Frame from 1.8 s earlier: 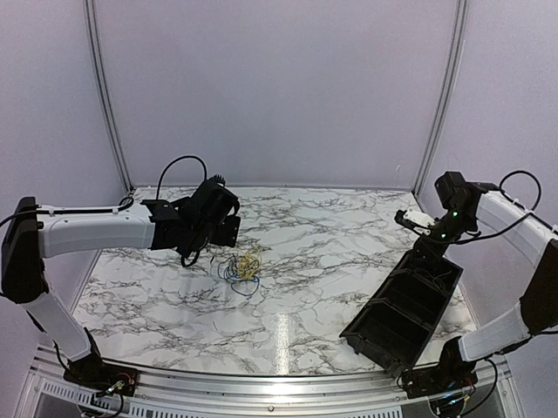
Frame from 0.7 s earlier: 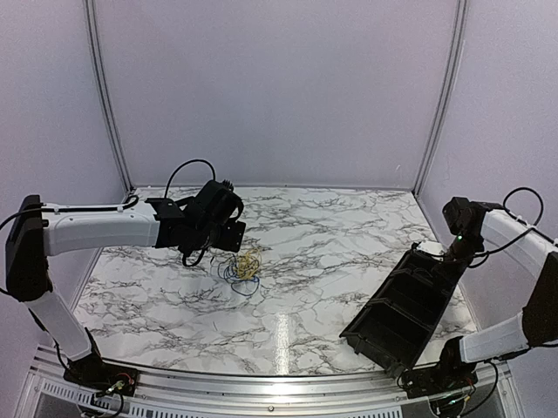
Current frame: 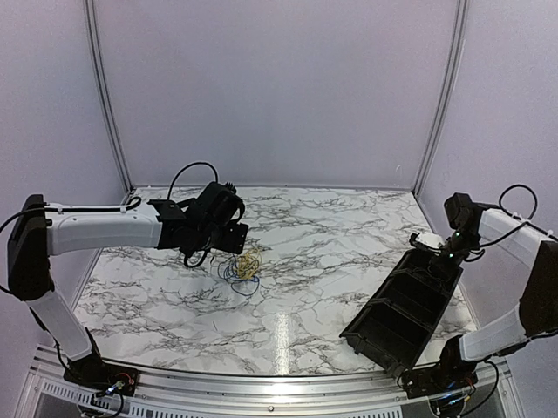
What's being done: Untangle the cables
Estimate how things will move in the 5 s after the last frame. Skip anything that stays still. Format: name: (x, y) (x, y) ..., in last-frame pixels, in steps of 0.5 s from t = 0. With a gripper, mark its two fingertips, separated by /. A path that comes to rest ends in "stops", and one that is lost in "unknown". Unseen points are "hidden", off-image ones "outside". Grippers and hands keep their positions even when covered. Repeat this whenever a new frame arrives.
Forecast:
yellow cable: (248, 264) (248, 264) (248, 264) (248, 264) (248, 264) (248, 264) (248, 264) (248, 264) (248, 264) (246, 259) (235, 226)
yellow cable: (247, 265) (247, 265) (247, 265) (247, 265) (247, 265) (247, 265) (247, 265) (247, 265) (247, 265) (247, 264) (244, 250)
yellow cable: (247, 267) (247, 267) (247, 267) (247, 267) (247, 267) (247, 267) (247, 267) (247, 267) (247, 268) (247, 267) (244, 252)
robot's left gripper: (208, 226)/(241, 235) (210, 230)/(243, 239) (212, 233)/(244, 242) (213, 235)/(245, 245) (214, 235)/(246, 244) (213, 239)/(244, 249) (204, 237)/(235, 245) (213, 247)/(233, 248) (240, 249)/(258, 249) (255, 256)/(255, 256) (213, 140)/(213, 140)
robot's right gripper: (435, 274)/(435, 274) (437, 284)/(437, 284) (436, 285)/(438, 281) (438, 275)/(445, 266) (432, 280)/(439, 271) (401, 260)/(405, 250) (401, 234)/(407, 224) (347, 231)/(352, 220) (328, 250)/(332, 239) (327, 256)/(331, 245) (307, 212)/(312, 192)

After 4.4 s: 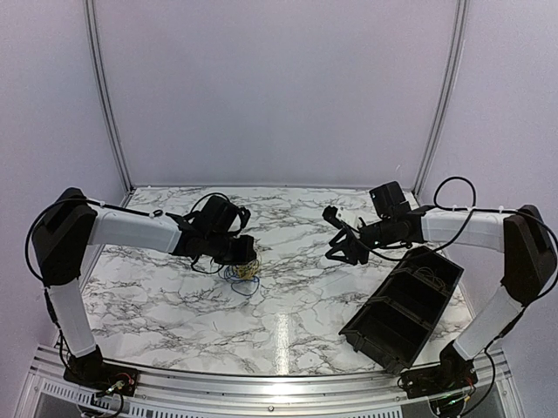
yellow cable: (248, 264) (237, 223) (226, 237) (232, 234) (234, 234) (238, 237) (239, 238) (239, 241) (252, 221) (280, 172) (329, 114)
yellow cable: (247, 266) (248, 246) (232, 266) (237, 258) (238, 263) (243, 263) (245, 264) (244, 269) (245, 271) (241, 276) (234, 279)
yellow cable: (247, 269) (248, 248) (231, 268) (237, 261) (238, 266) (243, 267) (245, 268) (244, 272) (244, 274) (240, 279) (231, 283)
blue cable: (240, 278) (237, 281) (242, 289) (241, 288) (241, 289) (241, 290) (242, 290) (242, 291) (244, 292) stops
robot's left gripper: (255, 257)/(255, 257) (227, 160)/(227, 160) (226, 170)/(226, 170) (225, 165)/(225, 165) (191, 233)/(214, 238) (208, 258)/(225, 264) (215, 251)/(232, 257) (221, 249)/(239, 259) (241, 255)/(242, 256) (229, 274)/(229, 274) (221, 283)/(223, 284)
robot's right gripper: (327, 256)/(331, 245) (314, 222)/(320, 204) (243, 209)/(248, 183) (222, 203)/(223, 200) (227, 206)/(227, 206) (227, 209)/(227, 209) (227, 210)/(227, 210) (227, 210)/(227, 210) (232, 202)/(232, 202) (307, 80)/(307, 80) (333, 60)/(333, 60)

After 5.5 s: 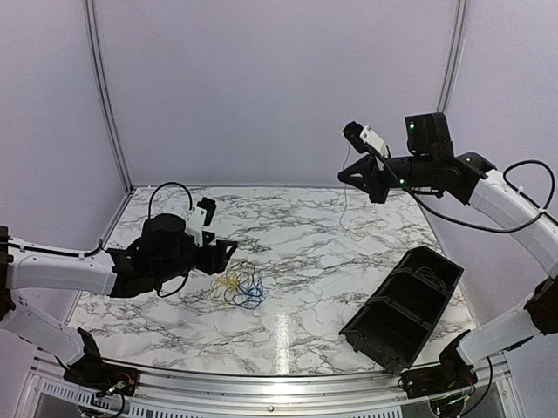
yellow cable: (350, 206) (386, 256) (403, 275) (418, 287) (415, 301) stops
robot's left gripper: (214, 237)/(236, 245) (227, 230)/(250, 237) (228, 240)/(251, 247) (229, 241)/(252, 248) (226, 245)/(248, 252) (223, 249)/(246, 256) (223, 249)/(246, 255) (228, 250)/(245, 250) (199, 257)/(221, 258) (191, 269)/(212, 269) (199, 265)/(220, 264)
robot's right gripper: (341, 175)/(341, 175) (385, 215)/(385, 215) (409, 242)/(409, 242) (420, 259)/(420, 259) (412, 295)/(412, 295) (416, 313)/(417, 307) (415, 258)/(419, 242) (342, 252)/(346, 237) (258, 261)/(262, 249) (240, 261)/(245, 250) (240, 256)/(240, 256)

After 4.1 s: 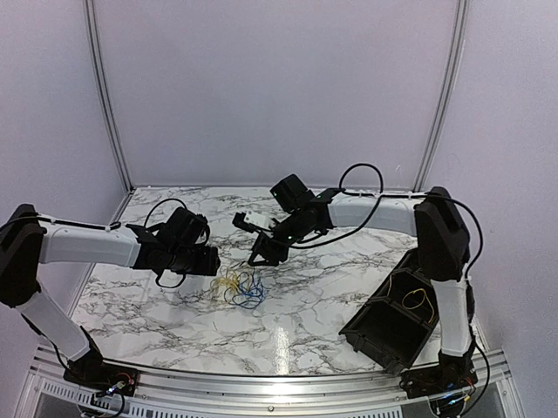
yellow cable: (230, 280) (231, 278) (232, 276) (233, 259) (237, 164) (260, 174) (284, 187) (312, 203) (360, 233) (395, 255) (418, 279)
robot's left gripper: (197, 262)/(219, 263) (191, 269)/(212, 269) (202, 265)/(222, 264) (219, 262)/(237, 260) (224, 262)/(240, 258) (217, 262)/(233, 258) (204, 251)/(223, 247) (201, 252)/(221, 250) (198, 252)/(218, 250) (198, 253)/(218, 252) (198, 258)/(218, 257)
robot's right gripper: (252, 263)/(256, 250) (240, 262)/(245, 251) (239, 254)/(239, 254) (236, 245)/(236, 245) (257, 94)/(257, 94) (258, 174)/(258, 174) (304, 181)/(304, 181) (331, 149)/(331, 149) (368, 182)/(368, 182) (411, 215)/(411, 215) (435, 236)/(435, 236)

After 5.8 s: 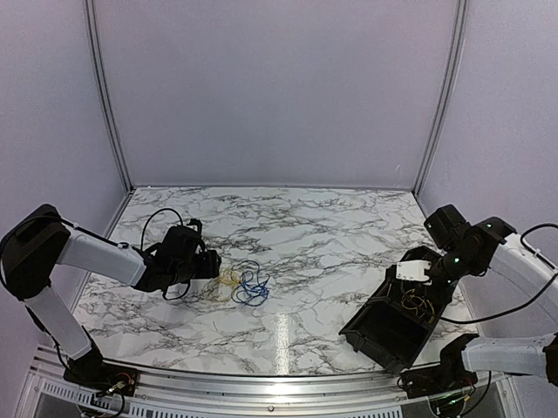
yellow cable: (222, 283) (222, 283) (222, 283) (222, 283) (222, 283) (222, 282) (225, 272) (228, 263) (230, 263) (237, 255) (247, 240)
robot's left gripper: (199, 260)/(220, 259) (200, 265)/(220, 264) (200, 255)/(221, 254) (209, 264)/(226, 265) (211, 262)/(224, 265) (214, 274)/(219, 275) (213, 242)/(213, 242) (219, 239)/(220, 239) (222, 238)/(225, 239) (239, 255)/(240, 255) (255, 236)/(255, 236)
robot's right gripper: (417, 293)/(417, 293) (408, 297)/(408, 297) (405, 280)/(406, 265) (356, 250)/(359, 238) (296, 268)/(297, 258) (296, 275)/(297, 267) (281, 245)/(284, 233) (240, 242)/(243, 230) (233, 239)/(233, 238) (246, 206)/(246, 206) (269, 174)/(269, 174)

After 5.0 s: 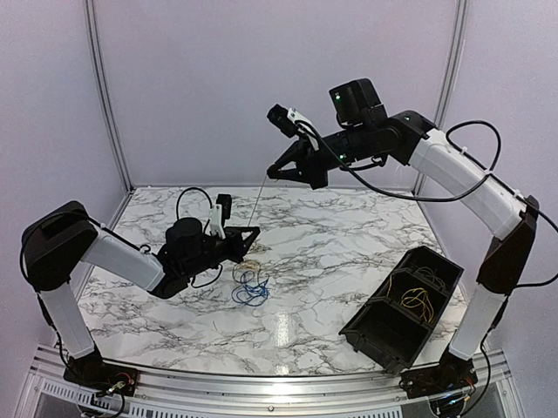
yellow cable: (248, 239) (245, 202) (312, 222) (308, 223) (313, 229) (326, 240) (333, 243) stops
robot's left gripper: (256, 235)/(256, 235) (240, 274)/(241, 274) (236, 276)/(238, 277) (227, 261)/(238, 262) (228, 253)/(240, 254) (277, 256)/(286, 256) (299, 268)/(308, 265) (307, 266)/(316, 262) (311, 267)/(319, 265) (305, 274)/(312, 270) (303, 279)/(312, 276)
robot's right gripper: (271, 172)/(271, 172) (287, 135)/(288, 135) (302, 109)/(302, 109) (312, 141)/(312, 141) (326, 183)/(327, 183) (348, 183)/(348, 183) (347, 191)/(347, 191) (349, 175)/(349, 175) stops

